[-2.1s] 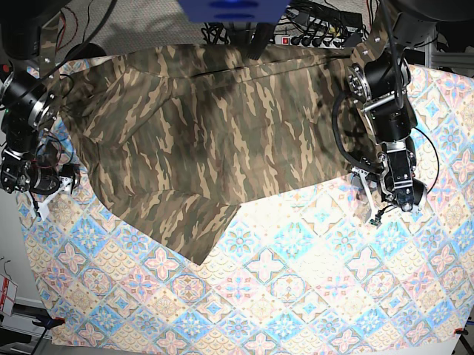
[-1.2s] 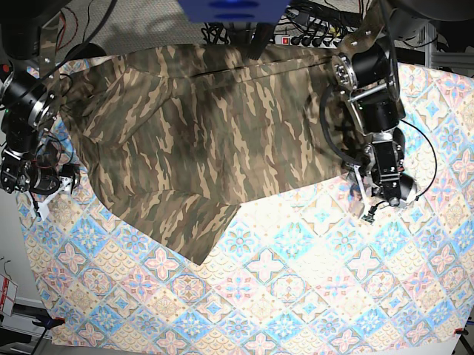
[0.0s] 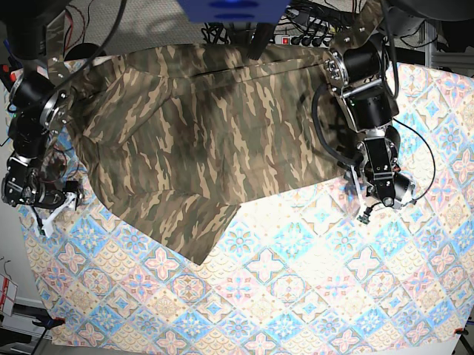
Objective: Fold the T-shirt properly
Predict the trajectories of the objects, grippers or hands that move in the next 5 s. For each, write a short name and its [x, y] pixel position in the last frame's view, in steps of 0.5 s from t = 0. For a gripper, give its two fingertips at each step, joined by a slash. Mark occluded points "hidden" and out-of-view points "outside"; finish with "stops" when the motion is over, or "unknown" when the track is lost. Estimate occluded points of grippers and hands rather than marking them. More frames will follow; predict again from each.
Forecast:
robot's left gripper: [385, 186]/[359, 172] [398, 200]/[369, 186] [397, 191]/[368, 177] [404, 179]/[374, 170] [417, 160]/[388, 151] [426, 156]/[396, 145] [417, 138]/[388, 121] [425, 136]/[396, 120] [431, 147]/[401, 132] [435, 148]/[406, 134] [438, 144]/[411, 133]
robot's right gripper: [79, 191]/[59, 189] [80, 195]/[60, 193] [95, 197]/[74, 198] [91, 193]/[70, 195] [100, 192]/[79, 196] [98, 182]/[77, 185] [91, 175]/[71, 176] [91, 173]/[71, 174] [92, 177]/[71, 179] [116, 177]/[95, 181] [124, 179]/[103, 184]

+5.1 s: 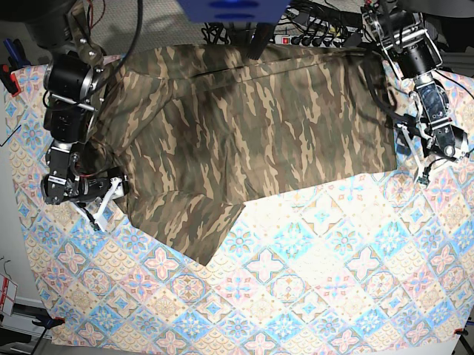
camouflage T-shirt: [227, 133] [227, 133] [227, 134] [227, 135] [226, 142] [224, 148] [217, 157] [210, 167] [203, 177] stops
robot's left gripper: [438, 145]/[411, 134] [410, 151]/[384, 142] [388, 145]/[362, 136] [368, 142]/[366, 142] [363, 150]/[361, 149] [341, 184]/[340, 183] [331, 209]/[330, 209] [334, 231]/[333, 230] [333, 245]/[332, 244] [332, 227]/[331, 227] [332, 230]/[331, 230]
robot's right gripper: [124, 179]/[103, 184] [124, 178]/[103, 184] [124, 178]/[103, 184] [117, 180]/[115, 181] [116, 192]/[114, 192] [112, 205]/[110, 205] [100, 220]/[98, 219] [76, 227]/[74, 226] [58, 214]/[56, 213] [57, 217]/[53, 216] [60, 220]/[56, 219]

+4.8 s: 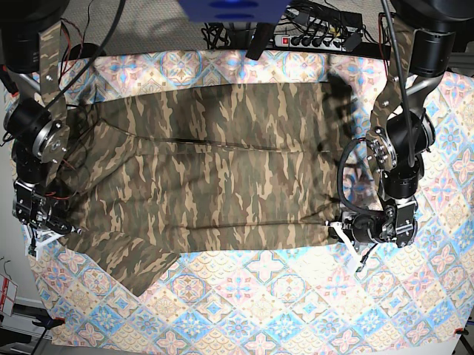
robot's left gripper: [333, 229]/[331, 229] [332, 230]/[330, 229] [332, 229]/[330, 229] [331, 224]/[330, 223] [331, 214]/[329, 214] [330, 213]/[329, 213] [330, 212]/[329, 212] [331, 210]/[330, 210] [328, 209]/[327, 209] [328, 209]/[327, 209] [315, 207]/[314, 207]
robot's right gripper: [60, 220]/[57, 219] [62, 212]/[58, 210] [72, 240]/[45, 230] [96, 222]/[66, 217] [94, 204]/[65, 202] [94, 201]/[88, 201] [75, 212]/[70, 212] [71, 195]/[45, 189] [76, 185]/[59, 182] [83, 189]/[82, 189] [86, 185]/[86, 185]

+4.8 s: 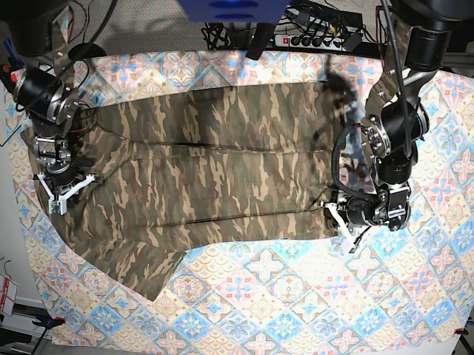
camouflage T-shirt: [195, 176] [193, 177] [192, 177] [191, 177] [191, 177] [190, 177] [189, 181] [188, 184] [187, 178] [186, 166] [187, 166]
robot's left gripper: [328, 209]/[327, 209] [302, 208]/[301, 208] [301, 207]/[300, 207] [301, 207]/[300, 206] [301, 204]/[300, 204] [302, 203]/[300, 202] [306, 203]/[305, 202] [301, 203]/[300, 202] [314, 200]/[312, 199] stops
robot's right gripper: [85, 184]/[85, 184] [110, 198]/[110, 198] [50, 235]/[49, 235] [53, 195]/[29, 188] [51, 185]/[26, 170] [75, 188]/[48, 175] [81, 189]/[63, 184] [56, 206]/[54, 205] [56, 160]/[53, 160] [59, 133]/[56, 133] [44, 173]/[25, 176]

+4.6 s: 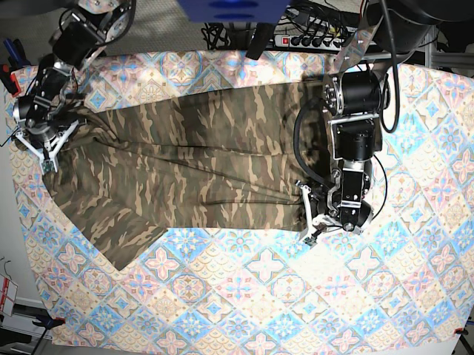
robot's left gripper: [312, 198]/[311, 197] [312, 198]/[311, 197] [312, 198]/[311, 197] [313, 197]/[312, 196] [316, 196]/[315, 195] [317, 196]/[315, 195] [317, 196]/[316, 195] [317, 196]/[316, 195] [322, 198]/[321, 197] [337, 224]/[336, 224] [339, 226]/[338, 226]
robot's right gripper: [59, 136]/[52, 137] [40, 182]/[21, 185] [79, 218]/[63, 219] [68, 198]/[44, 193] [106, 193]/[81, 195] [98, 201]/[72, 202] [68, 183]/[43, 179] [94, 189]/[70, 190] [92, 201]/[90, 202] [66, 230]/[64, 230] [59, 234]/[58, 234]

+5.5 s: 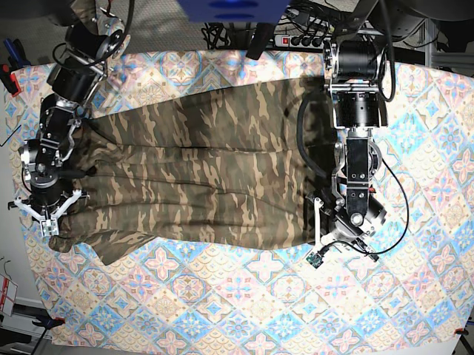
camouflage T-shirt: [189, 172] [188, 168] [186, 156] [186, 149] stops
robot's left gripper: [335, 236]/[334, 235] [343, 224]/[342, 223] [331, 178]/[330, 178] [328, 160]/[327, 159] [311, 110]/[310, 109] [314, 114]/[314, 113] [314, 115]/[314, 115] [314, 116]/[314, 115] [314, 120]/[313, 119] stops
robot's right gripper: [52, 224]/[51, 224] [45, 211]/[44, 211] [42, 187]/[40, 187] [31, 167]/[29, 166] [53, 141]/[52, 141] [49, 150]/[30, 143] [57, 197]/[36, 194] [82, 196]/[61, 195] [100, 189]/[79, 189] [109, 194]/[108, 195] [83, 213]/[82, 214]

